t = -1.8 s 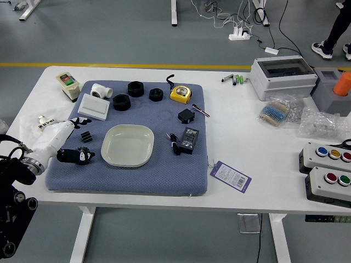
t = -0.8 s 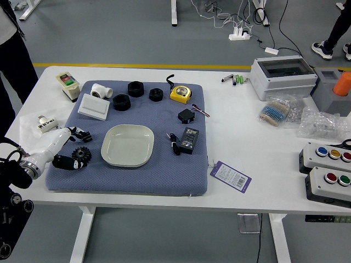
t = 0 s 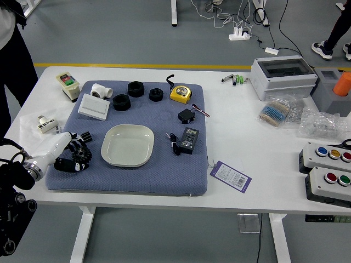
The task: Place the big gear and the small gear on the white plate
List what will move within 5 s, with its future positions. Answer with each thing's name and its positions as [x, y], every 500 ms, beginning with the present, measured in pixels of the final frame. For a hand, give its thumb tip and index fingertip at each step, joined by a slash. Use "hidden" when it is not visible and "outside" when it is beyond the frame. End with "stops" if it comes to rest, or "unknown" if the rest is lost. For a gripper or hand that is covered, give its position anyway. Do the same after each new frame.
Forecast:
big black gear: [82, 155] [80, 150] [97, 138] [125, 137] [143, 144] [146, 146] stops
small black gear: [86, 137] [86, 137] [86, 137] hidden hidden hidden [86, 137] [86, 140] [81, 141] [77, 141] [87, 133]
white plate: [127, 145] [127, 145] [127, 145] [127, 146] [132, 148] stops
five-fingered robot hand: [87, 165]/[86, 147] [85, 160]/[84, 142] [102, 149]/[101, 128] [129, 147]/[130, 126] [138, 142]/[133, 104] [114, 137]/[108, 100] [98, 142]/[100, 115] [95, 146]/[96, 129] [90, 146]/[91, 137] [85, 146]/[87, 140] [95, 138]/[98, 133]

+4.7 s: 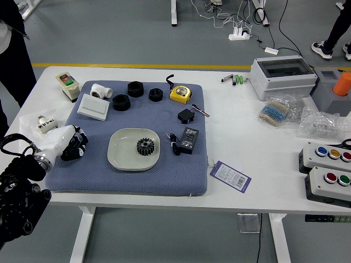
small black gear: [76, 141] [94, 127] [116, 124] [118, 141] [120, 152] stops
five-fingered robot hand: [84, 146]/[87, 141] [103, 132]/[106, 127] [126, 127]/[129, 123] [128, 144]/[133, 139] [143, 147]/[137, 126] [139, 124]/[129, 97] [105, 115]/[94, 96] [59, 107]/[69, 101] [47, 104]/[64, 103] [48, 106]/[65, 104] [48, 106]/[67, 106]

